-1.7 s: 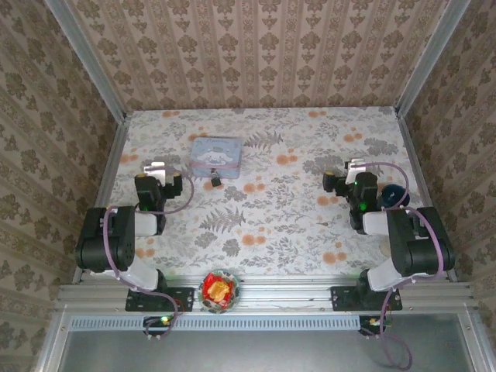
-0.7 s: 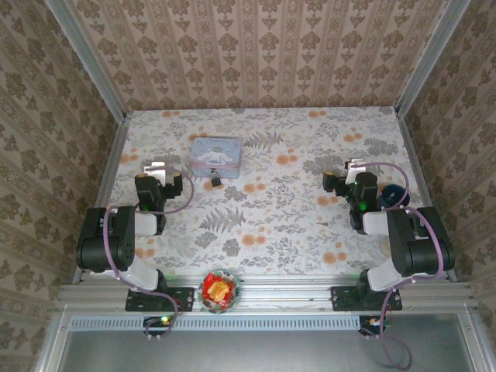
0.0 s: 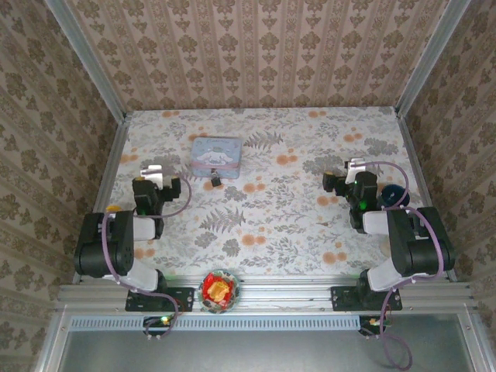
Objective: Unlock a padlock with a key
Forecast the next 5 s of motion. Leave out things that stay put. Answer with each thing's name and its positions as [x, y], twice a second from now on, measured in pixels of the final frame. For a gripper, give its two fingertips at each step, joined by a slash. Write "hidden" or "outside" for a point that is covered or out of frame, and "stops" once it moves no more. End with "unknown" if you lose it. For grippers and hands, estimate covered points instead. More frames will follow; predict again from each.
light blue tin box: [216, 157] [216, 157] [216, 157] [217, 157] [220, 157] [222, 157] [229, 160] [239, 179] [237, 191] stops
small black padlock: [215, 180] [215, 180] [215, 180] [216, 180] [218, 180] [219, 180] [225, 183] [241, 200] [241, 211] stops
robot's left gripper: [145, 174]/[172, 172] [134, 169]/[163, 164] [135, 171]/[162, 163] [160, 152]/[182, 142] [188, 155]/[203, 148] [197, 157]/[207, 152] [205, 161]/[212, 158] [221, 189]/[229, 186] [216, 201]/[224, 198] [211, 193]/[221, 189] [201, 185]/[224, 177]
robot's right gripper: [331, 171]/[358, 171] [341, 160]/[370, 163] [346, 171]/[373, 179] [326, 173]/[352, 183] [268, 163]/[288, 169] [238, 149]/[250, 152] [242, 156]/[251, 158] [257, 171]/[266, 173] [254, 185]/[263, 187] [248, 180]/[260, 182] [259, 180]/[279, 181]

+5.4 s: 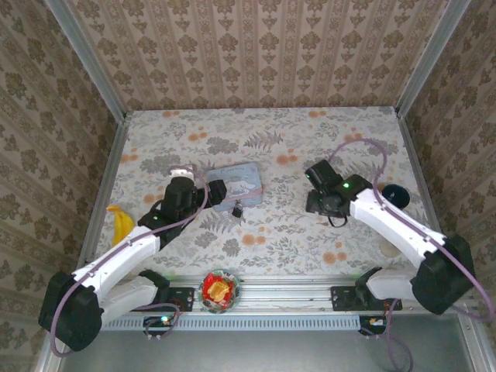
small silver key: [323, 224] [323, 224] [323, 224] [323, 224] [323, 224] [323, 225] hidden [283, 190] [262, 180] [254, 179] [252, 180]
robot's left gripper: [196, 186]/[220, 179] [193, 184]/[216, 177] [192, 185]/[215, 177] [192, 185]/[215, 178] [193, 186]/[216, 179] [194, 187]/[217, 179] [192, 186]/[214, 178] [196, 183]/[218, 177] [223, 171]/[240, 177] [241, 172]/[251, 178] [247, 173]/[253, 176]
robot's right gripper: [313, 202]/[330, 205] [334, 217]/[349, 221] [321, 212]/[335, 215] [320, 215]/[332, 219] [321, 221]/[332, 224] [323, 225]/[330, 228] [322, 221]/[323, 221] [294, 193]/[295, 193] [263, 177]/[264, 177] [256, 177]/[256, 177] [254, 178]/[254, 178]

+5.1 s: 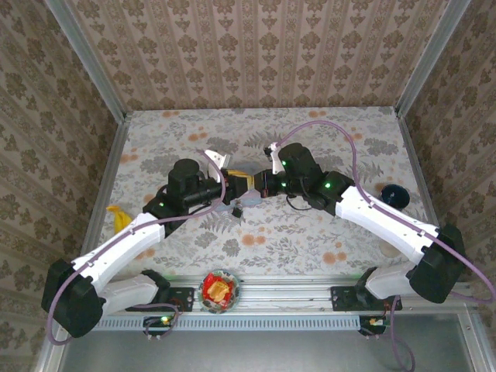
small silver key: [252, 181] [249, 180] [246, 182] [251, 191] [252, 192] [253, 193] [258, 189] [262, 184] stops
robot's left gripper: [247, 173]/[252, 176] [248, 173]/[249, 173] [244, 177]/[244, 177] [249, 186]/[249, 187] [250, 187]/[251, 188] [251, 189]/[251, 190] [250, 187]/[250, 187] [239, 170]/[243, 185] [225, 161]/[237, 185] [234, 163]/[242, 177] [251, 175]/[253, 180]
robot's right gripper: [254, 178]/[254, 178] [253, 178]/[254, 178] [257, 175]/[263, 174] [263, 188]/[273, 182] [258, 193]/[264, 185] [254, 194]/[259, 188] [254, 193]/[254, 192] [261, 189]/[261, 189] [270, 185]/[270, 185] [269, 187]/[269, 187] [266, 186]/[266, 186]

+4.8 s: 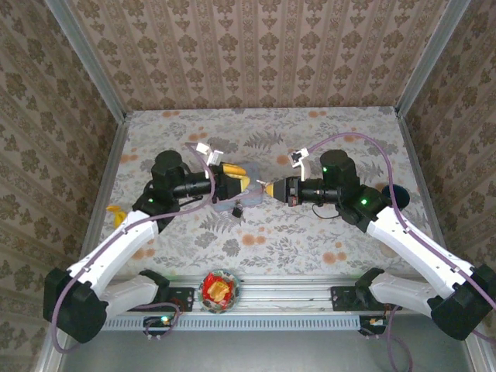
small silver key: [263, 183] [261, 184] [261, 183] [261, 182] [261, 181] [261, 179] [262, 177] [276, 186] [283, 194] [288, 196] [293, 197]
robot's left gripper: [246, 170]/[250, 177] [258, 177]/[259, 181] [259, 177]/[259, 178] [259, 176]/[259, 176] [259, 175]/[259, 175] [258, 174]/[258, 174] [255, 169]/[255, 173] [229, 164]/[243, 168] [216, 208]/[240, 209] [226, 209]/[246, 211] [226, 204]/[242, 205]
robot's right gripper: [267, 187]/[267, 187] [264, 187]/[265, 187] [263, 187]/[264, 187] [262, 186]/[264, 185] [263, 183]/[265, 182] [263, 181]/[264, 180] [264, 178]/[265, 178] [280, 186]/[281, 186] [286, 197]/[286, 197] [290, 199]/[290, 199] [295, 198]/[295, 198]

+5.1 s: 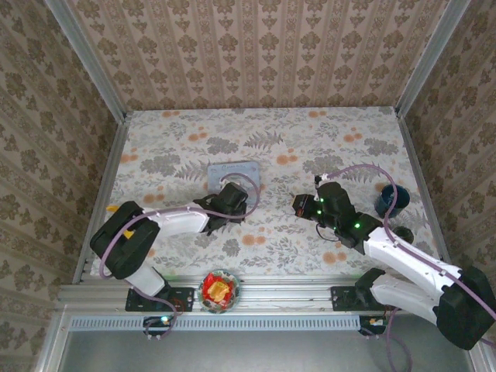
light blue tin box: [233, 183] [234, 182] [234, 180] [237, 179] [243, 175] [244, 171] stops
small silver key: [294, 197] [291, 198] [288, 199] [285, 201] [278, 204] [271, 202] [268, 203] [265, 205] [262, 205] stops
robot's left gripper: [227, 203]/[242, 204] [228, 203]/[241, 204] [231, 200]/[240, 200] [239, 200]/[247, 199] [255, 202]/[261, 198] [259, 191]/[263, 186] [262, 189]/[266, 184] [258, 193]/[263, 188] stops
robot's right gripper: [295, 198]/[295, 198] [294, 202]/[294, 202] [291, 201]/[291, 202] [286, 202]/[287, 202] [280, 204]/[280, 204] [272, 203]/[272, 203] [269, 203]/[269, 203] [268, 206]/[268, 206] [266, 207]/[266, 207] [265, 205]/[265, 205] [265, 203]/[265, 203]

